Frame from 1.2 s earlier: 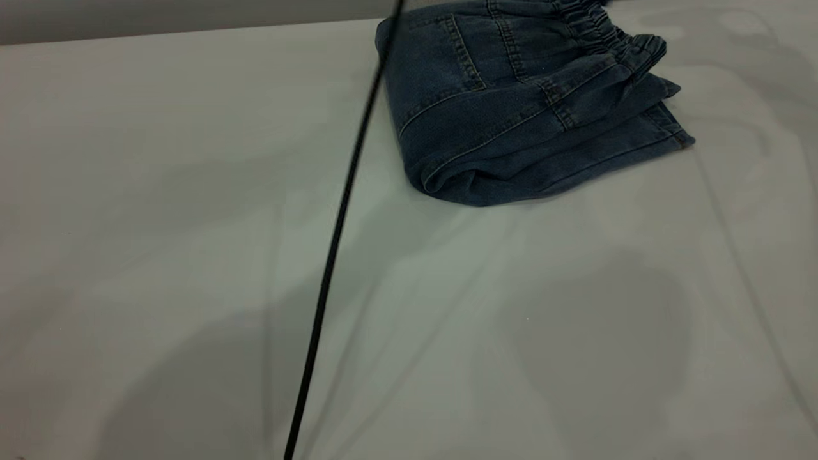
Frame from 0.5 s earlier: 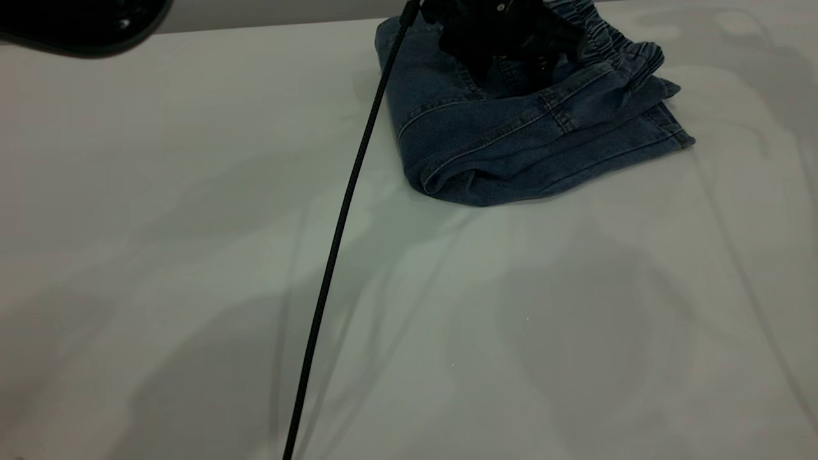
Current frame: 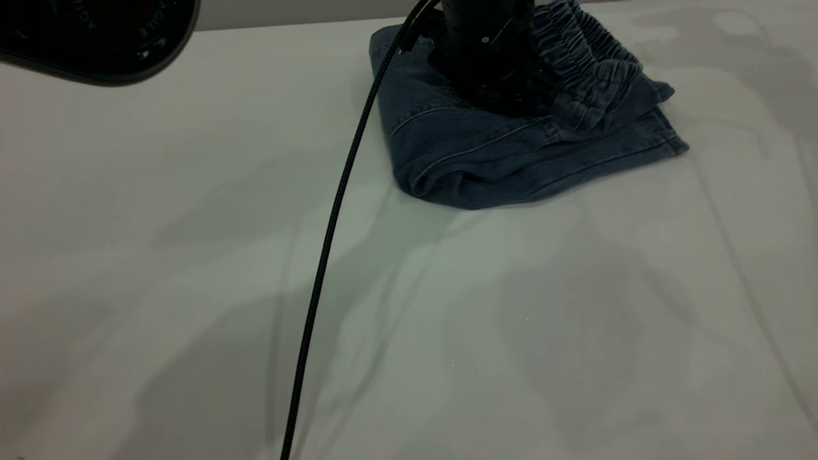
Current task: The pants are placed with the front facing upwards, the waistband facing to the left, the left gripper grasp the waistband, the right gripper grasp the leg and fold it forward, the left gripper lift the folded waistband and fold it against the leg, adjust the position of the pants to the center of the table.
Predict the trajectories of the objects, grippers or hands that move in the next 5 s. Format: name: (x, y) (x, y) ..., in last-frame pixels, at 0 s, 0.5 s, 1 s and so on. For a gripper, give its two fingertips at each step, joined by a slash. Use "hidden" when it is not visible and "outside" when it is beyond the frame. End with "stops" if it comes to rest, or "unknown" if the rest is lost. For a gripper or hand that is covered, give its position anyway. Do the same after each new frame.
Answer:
folded blue denim pants: (514, 103) (504, 161) (508, 170) stops
robot's left gripper: (463, 123)/(501, 150) (450, 172)/(476, 210) (455, 176)/(483, 213) (475, 44)/(518, 78) outside outside stops

